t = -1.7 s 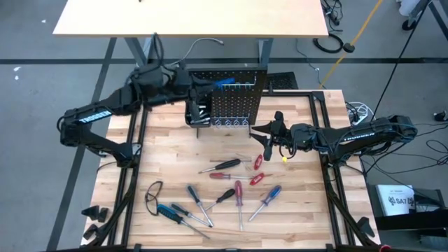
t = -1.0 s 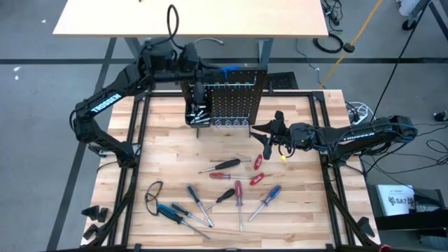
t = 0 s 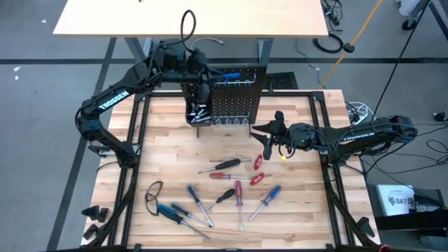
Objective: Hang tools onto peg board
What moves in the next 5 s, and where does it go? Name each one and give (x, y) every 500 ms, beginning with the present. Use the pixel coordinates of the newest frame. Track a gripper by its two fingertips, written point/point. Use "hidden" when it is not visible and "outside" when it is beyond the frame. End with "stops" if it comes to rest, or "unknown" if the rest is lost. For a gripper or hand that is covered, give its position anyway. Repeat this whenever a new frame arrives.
robot's left gripper: (223, 74)/(224, 77) (223, 74)/(224, 77) (207, 68)/(208, 72) (201, 132)/(201, 137) (206, 179)/(205, 184) (209, 174)/(209, 178) (210, 178)/(210, 182) (202, 169)/(202, 173) (199, 154)/(199, 158) (189, 158)/(189, 162) (191, 153)/(191, 156)
robot's right gripper: (250, 133)/(252, 128) (250, 133)/(252, 128) (250, 133)/(252, 128) (249, 145)/(250, 140) (255, 167)/(255, 163) (251, 180)/(252, 177) (233, 175)/(234, 170) (233, 176)/(234, 171) (232, 179)/(233, 174) (229, 171)/(229, 165) (230, 169)/(228, 159)

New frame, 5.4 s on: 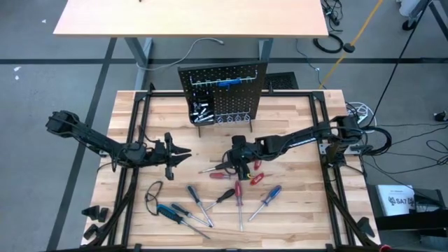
black-handled screwdriver: (222, 166) (222, 166) (222, 167) (225, 164) (230, 171) (229, 170) (228, 170) (228, 170) (228, 169) (228, 169) (217, 160)
robot's left gripper: (191, 151)/(192, 155) (192, 153)/(192, 156) (192, 156)/(192, 160) (197, 158)/(197, 165) (208, 172)/(208, 181) (216, 169)/(216, 177) (218, 165)/(218, 172) (216, 165)/(216, 172) (216, 168)/(216, 169) (215, 167)/(216, 169) (207, 161)/(207, 163)
robot's right gripper: (230, 167)/(229, 157) (232, 168)/(231, 159) (233, 168)/(233, 162) (237, 166)/(237, 161) (237, 175)/(237, 170) (237, 173)/(237, 168) (238, 173)/(238, 168) (238, 171)/(239, 166) (239, 171)/(239, 166) (244, 174)/(245, 160) (256, 163)/(261, 146)

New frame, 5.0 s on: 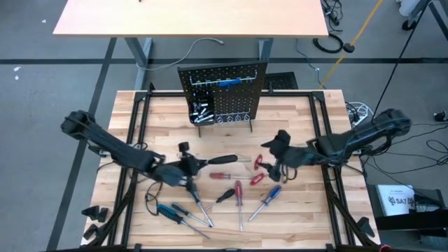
black-handled screwdriver: (217, 160) (217, 163) (216, 165) (217, 165) (219, 158) (219, 154) (217, 153) (223, 147) (235, 128) (242, 105) (241, 93)
robot's left gripper: (207, 161)/(207, 163) (212, 166)/(212, 168) (215, 168)/(215, 170) (215, 169)/(215, 171) (217, 164)/(217, 165) (217, 159)/(217, 160) (217, 155)/(218, 163) (211, 149)/(213, 159) (203, 145)/(205, 154) stops
robot's right gripper: (256, 163)/(261, 146) (243, 172)/(242, 153) (222, 178)/(220, 158) (218, 172)/(217, 152) (218, 169)/(217, 154) (214, 160)/(214, 152) (214, 159)/(214, 153) (218, 153)/(218, 148) (233, 135)/(235, 130) (241, 101)/(245, 96) (240, 85)/(245, 82)

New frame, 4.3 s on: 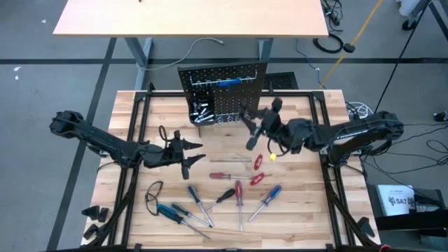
black-handled screwdriver: (243, 110) (242, 98) (241, 86) (240, 78) stops
robot's left gripper: (203, 145)/(205, 155) (203, 145)/(205, 154) (203, 145)/(205, 154) (203, 145)/(205, 154) (203, 145)/(205, 154) (203, 145)/(205, 154) (203, 145)/(205, 154) (203, 145)/(205, 154) (203, 146)/(205, 155) (205, 158)/(205, 167) (201, 185)/(199, 195)
robot's right gripper: (239, 113)/(243, 108) (242, 89)/(246, 85) (238, 81)/(242, 78) (238, 76)/(242, 72) (237, 77)/(241, 74) (235, 78)/(240, 75) (231, 82)/(243, 73) (234, 82)/(245, 73) (237, 99)/(248, 88) (238, 152)/(245, 139) (242, 180)/(244, 167)

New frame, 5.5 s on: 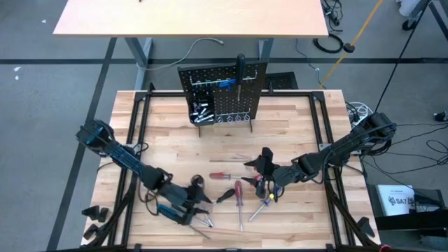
large teal and black screwdriver: (179, 219) (179, 219) (179, 219) (179, 219) (179, 219) (179, 219) (179, 219) (179, 219) (185, 213) (190, 207) (194, 203)
robot's left gripper: (211, 203)/(209, 212) (212, 195)/(213, 204) (214, 199)/(215, 208) (215, 198)/(216, 207) (212, 203)/(211, 212) (196, 220)/(191, 230) (189, 221)/(184, 230) (190, 221)/(185, 229) (192, 224)/(191, 226) (202, 209)/(201, 210) (205, 202)/(205, 203)
robot's right gripper: (242, 177)/(244, 165) (242, 180)/(244, 167) (245, 184)/(248, 172) (246, 184)/(248, 172) (246, 184)/(248, 172) (244, 184)/(247, 172) (242, 183)/(245, 171) (242, 183)/(245, 172) (240, 184)/(243, 172) (238, 199)/(237, 186) (231, 201)/(231, 189)

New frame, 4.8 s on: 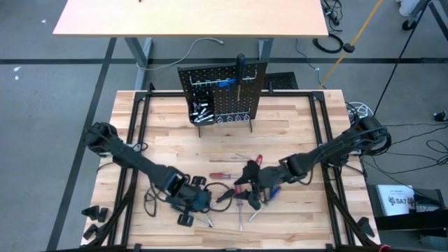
large teal and black screwdriver: (193, 204) (195, 203) (196, 202) (198, 201) (201, 197) (210, 185) (224, 174) (226, 178) (222, 181) (220, 179) (219, 175)
robot's left gripper: (203, 207)/(202, 208) (207, 203)/(206, 204) (208, 203)/(208, 205) (209, 201)/(208, 205) (206, 189)/(205, 194) (191, 175)/(189, 182) (195, 180)/(193, 187) (222, 185)/(221, 191) (236, 177)/(235, 191) (238, 176)/(237, 192) (238, 178)/(237, 188)
robot's right gripper: (234, 196)/(235, 185) (222, 208)/(222, 197) (219, 211)/(219, 200) (220, 204)/(220, 204) (228, 197)/(228, 197) (236, 186)/(236, 186) (252, 179)/(252, 179) (246, 188)/(246, 188) (242, 189)/(242, 189) (240, 185)/(240, 185) (240, 184)/(240, 184)

